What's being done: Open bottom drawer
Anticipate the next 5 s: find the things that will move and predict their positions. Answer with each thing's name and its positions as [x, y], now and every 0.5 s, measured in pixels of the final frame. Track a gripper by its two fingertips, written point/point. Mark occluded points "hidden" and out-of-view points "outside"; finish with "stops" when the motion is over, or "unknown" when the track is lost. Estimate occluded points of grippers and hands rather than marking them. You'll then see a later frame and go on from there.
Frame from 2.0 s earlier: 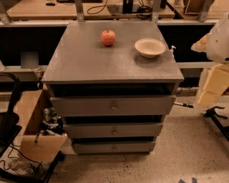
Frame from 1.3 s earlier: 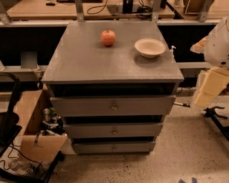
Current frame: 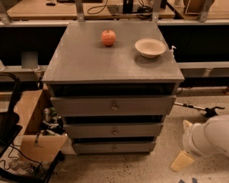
robot gripper with yellow fingers: [184, 121]/[172, 169] [182, 120]/[166, 161] [177, 120]/[161, 160] [170, 129]/[156, 164] [167, 132]/[156, 166] [164, 133]/[158, 166] [161, 134]/[158, 168] [153, 141]/[153, 175] [146, 147]/[148, 179] [141, 144]/[144, 175] [140, 140]/[143, 168]

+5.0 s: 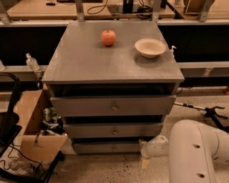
robot gripper with yellow fingers: [140, 140]/[143, 168] [140, 139]/[142, 159] [140, 141]/[141, 151] [140, 142]/[141, 150] [141, 142]/[141, 149] [141, 142]/[141, 149] [141, 142]/[141, 149] [141, 142]/[141, 149] [141, 142]/[141, 149] [141, 142]/[141, 149] [141, 141]/[142, 154]

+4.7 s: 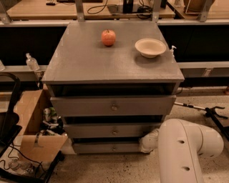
grey drawer with round knob: [114, 147] [114, 147] [114, 147] [114, 147] [114, 147] [114, 147] [114, 147] [114, 149] [113, 149] [113, 150] [113, 152]
robot gripper with yellow fingers: [141, 142]/[141, 149] [141, 140]/[143, 156] [141, 138]/[144, 163] [140, 138]/[143, 164] [137, 139]/[140, 165] [137, 139]/[139, 164] [137, 141]/[139, 159] [138, 144]/[139, 154] [138, 145]/[139, 153] [138, 146]/[139, 154] [138, 148]/[139, 154]

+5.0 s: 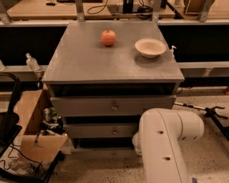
robot gripper with yellow fingers: [138, 148]/[139, 154] [138, 148]/[139, 154] [138, 148]/[139, 154] [138, 147]/[139, 155] [138, 146]/[140, 158] [138, 144]/[140, 162] [138, 140]/[141, 167] [139, 144]/[141, 164] [139, 153]/[141, 166] [139, 162]/[140, 170] [138, 166]/[139, 173]

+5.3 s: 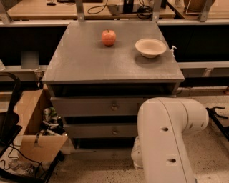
robot gripper with yellow fingers: [138, 164]/[139, 170] [144, 164]/[145, 171] [148, 163]/[149, 170] [150, 163]/[150, 170] [150, 158]/[150, 173] [149, 151]/[148, 175] [143, 143]/[143, 175] [141, 144]/[142, 175] [137, 144]/[140, 174] [137, 147]/[139, 168] [138, 150]/[140, 160]

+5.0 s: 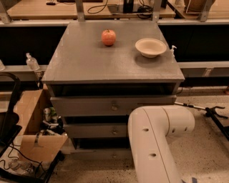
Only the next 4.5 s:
robot gripper with yellow fingers: [138, 150]/[140, 160] [139, 153]/[140, 160] [140, 154]/[141, 160] stops

